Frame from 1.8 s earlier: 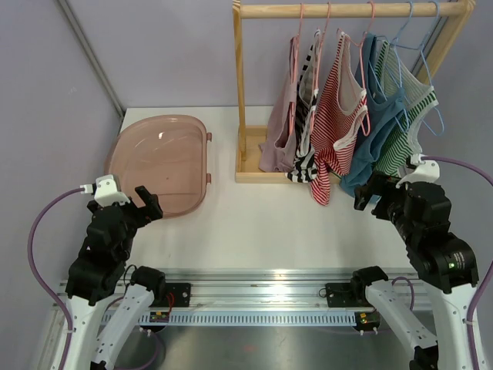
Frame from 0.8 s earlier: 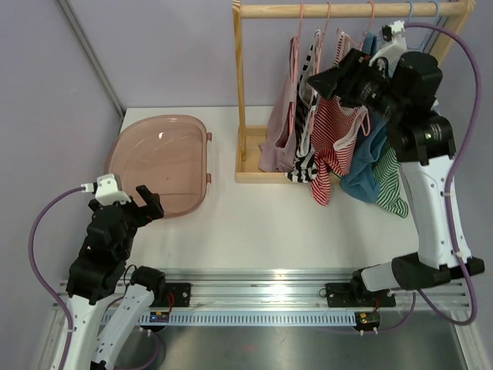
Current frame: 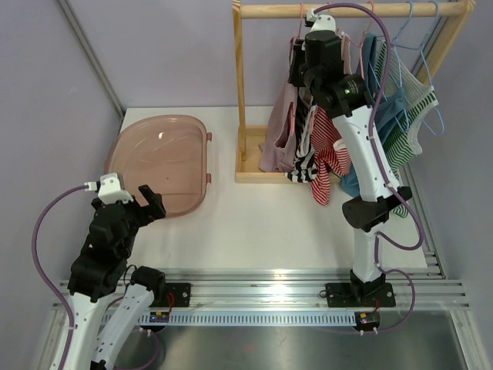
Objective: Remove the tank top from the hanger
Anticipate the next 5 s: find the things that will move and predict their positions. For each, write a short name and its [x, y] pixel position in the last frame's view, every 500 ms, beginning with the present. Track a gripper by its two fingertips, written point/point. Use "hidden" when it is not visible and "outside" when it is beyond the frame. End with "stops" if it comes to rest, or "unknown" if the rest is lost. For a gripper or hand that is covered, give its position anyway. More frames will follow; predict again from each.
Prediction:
mauve tank top: [280, 123] [283, 122] [287, 114] [297, 134] [309, 157] [319, 203] [320, 216] [297, 207] [282, 218] [272, 239] [269, 245]
pink wire hanger: [295, 71] [298, 71] [309, 68] [316, 106] [325, 143] [344, 167] [349, 177] [333, 185] [306, 172] [287, 140] [306, 110]
robot's left gripper: [130, 202]/[159, 194] [133, 201]/[162, 194] [133, 201]/[163, 194] [142, 185]/[172, 181] [203, 143]/[234, 156] [242, 123]/[278, 145] [255, 127]/[281, 142] [241, 125]/[241, 125] [216, 137]/[216, 137] [242, 193]/[242, 193] [217, 196]/[237, 203]
robot's right gripper: [292, 69]/[299, 69] [298, 66]/[299, 66] [307, 55]/[307, 55] [314, 86]/[314, 86] [329, 139]/[329, 139] [347, 162]/[347, 161] [345, 169]/[345, 169] [330, 178]/[330, 178] [318, 189]/[318, 189] [292, 153]/[292, 153] [311, 116]/[311, 116]

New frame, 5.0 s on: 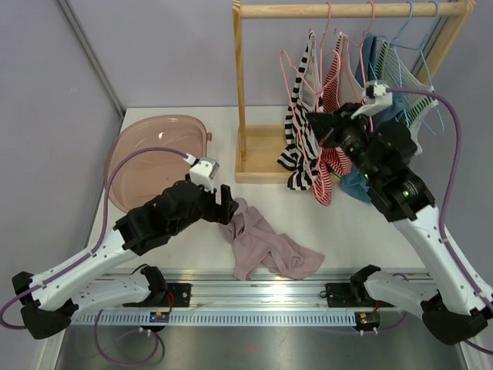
mauve tank top: [269, 246] [269, 247] [269, 247] [269, 247] [268, 247] [277, 250] [266, 240] [213, 189] [170, 160] [168, 167] [176, 173]
pink wire hanger: [308, 108] [298, 68] [277, 69] [273, 67] [272, 66] [278, 66] [272, 68] stops
robot's left gripper: [216, 196]/[238, 204] [208, 201]/[234, 212] [207, 206]/[234, 217] [236, 218]/[261, 233] [254, 236]/[275, 253] [273, 253]/[274, 253] [260, 230]/[260, 231] [213, 171]/[214, 171] [148, 131]/[149, 131] [139, 136]/[166, 128] [148, 156]/[176, 150]
robot's right gripper: [310, 114]/[310, 114] [294, 69]/[295, 69] [269, 66]/[269, 66] [268, 71]/[300, 71] [308, 128]/[337, 120] [314, 160]/[340, 148] [317, 170]/[342, 158] [327, 168]/[355, 159] [330, 164]/[360, 158] [336, 160]/[367, 157] [323, 127]/[354, 126]

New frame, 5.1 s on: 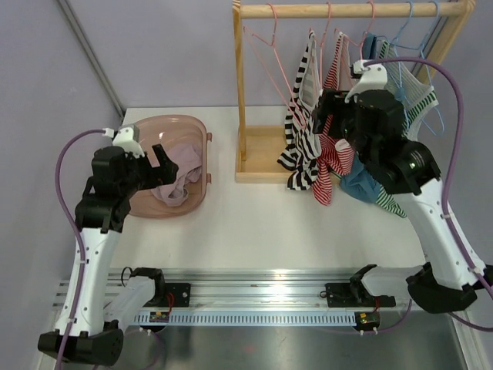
black-and-white striped tank top: [303, 120] [303, 120] [304, 119] [304, 119] [304, 118] [308, 116] [317, 140] [328, 180] [339, 217] [334, 232] [303, 223]
pink wire hanger: [320, 69] [320, 69] [321, 69] [320, 69] [321, 68] [327, 64] [339, 103] [352, 163] [366, 201] [360, 208] [326, 186]
robot's left gripper: [150, 171]/[177, 166] [154, 185]/[180, 182] [157, 185]/[184, 183] [158, 185]/[184, 183] [158, 185]/[185, 183] [159, 185]/[185, 183] [184, 174]/[210, 179] [253, 151]/[282, 172] [280, 142]/[307, 163] [286, 151]/[286, 151] [222, 133]/[222, 133]
robot's right gripper: [316, 112]/[345, 112] [316, 80]/[335, 79] [321, 72]/[323, 71] [318, 73]/[321, 72] [319, 72]/[320, 72] [327, 60]/[328, 60] [346, 101]/[347, 101] [359, 171]/[359, 171] [368, 205]/[369, 205] [360, 207]/[361, 206] [336, 206]/[337, 206]

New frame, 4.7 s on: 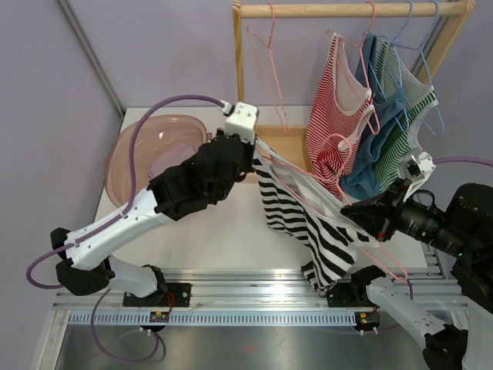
black-and-white striped tank top: [316, 215] [291, 230] [277, 238] [274, 240] [274, 240] [274, 240] [274, 240] [275, 240] [277, 241] [277, 238] [231, 186]
pink wire hanger: [337, 203] [315, 169] [322, 139] [332, 111] [319, 81] [300, 64] [292, 68] stops
robot's left gripper: [249, 140]/[249, 140] [230, 153]/[230, 153] [248, 202]/[248, 202] [222, 200]/[248, 211] [202, 199]/[230, 210] [196, 203]/[224, 214] [223, 211]/[248, 225] [257, 231]/[279, 249] [274, 247]/[281, 253] [270, 237]/[270, 238] [228, 170]/[228, 170]
robot's right gripper: [343, 207]/[344, 207] [327, 202]/[328, 201] [319, 154]/[320, 154] [336, 133]/[337, 133] [320, 80]/[320, 80] [293, 65]/[294, 64] [290, 76]/[306, 74] [324, 120]/[356, 115] [321, 162]/[346, 153] [328, 170]/[353, 159] [330, 168]/[356, 158]

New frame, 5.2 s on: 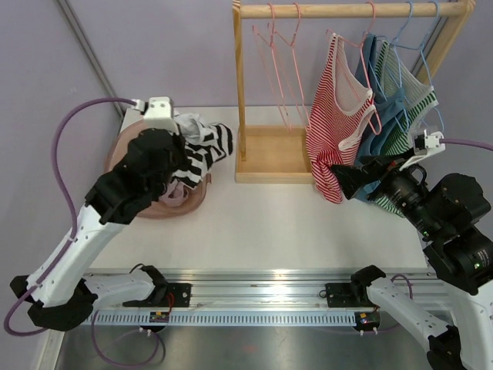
black-and-white striped tank top: [197, 149] [149, 151] [158, 172] stops
red-and-white striped tank top: [337, 118] [337, 118] [337, 118] [337, 119] [336, 120] [331, 123] [326, 117] [332, 123] [339, 173] [351, 208] [347, 217]
pink wire hanger: [359, 69] [359, 69] [359, 69] [358, 70] [357, 70] [350, 71] [345, 67] [358, 83] [370, 160] [381, 194] [378, 208]
robot's left gripper: [182, 139]/[182, 139] [133, 132]/[151, 127] [154, 135]/[183, 130] [197, 164]/[225, 172] [200, 193]/[226, 204] [201, 195]/[227, 207] [201, 196]/[227, 208] [199, 189]/[225, 200] [226, 146]/[254, 163] [292, 131]/[322, 161] [314, 140]/[328, 154]
robot's right gripper: [333, 164]/[360, 156] [340, 146]/[370, 144] [336, 118]/[371, 119] [345, 86]/[378, 87] [343, 86]/[368, 84] [347, 74]/[352, 73] [345, 69]/[345, 69] [357, 87]/[357, 87] [367, 168]/[367, 168] [381, 203]/[381, 203] [373, 211]/[373, 211]

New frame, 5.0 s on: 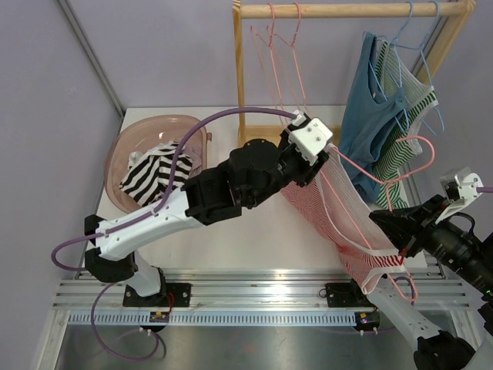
red-and-white striped tank top: [347, 217] [337, 211] [305, 202] [306, 208] [304, 207] [302, 210] [306, 236] [301, 246] stops
pink wire hanger: [378, 208] [358, 207] [328, 188] [325, 190] [324, 186] [320, 195] [305, 162] [331, 126] [344, 95] [325, 64] [310, 66]
robot's left gripper: [315, 140]/[328, 154] [286, 136]/[286, 137] [254, 139]/[254, 139] [255, 148]/[259, 150] [260, 154]/[260, 154] [234, 145]/[234, 145] [269, 184]/[269, 184] [252, 215]/[253, 216] [219, 199]/[247, 207] [196, 204]/[224, 212] [209, 206]/[235, 216]
robot's right gripper: [373, 211]/[373, 211] [356, 211]/[356, 211] [331, 196]/[331, 196] [326, 197]/[326, 197] [326, 192]/[326, 192] [326, 208]/[326, 208] [304, 188]/[304, 188] [352, 136]/[352, 136] [338, 107]/[338, 107] [322, 57]/[322, 57] [308, 71]/[314, 70]

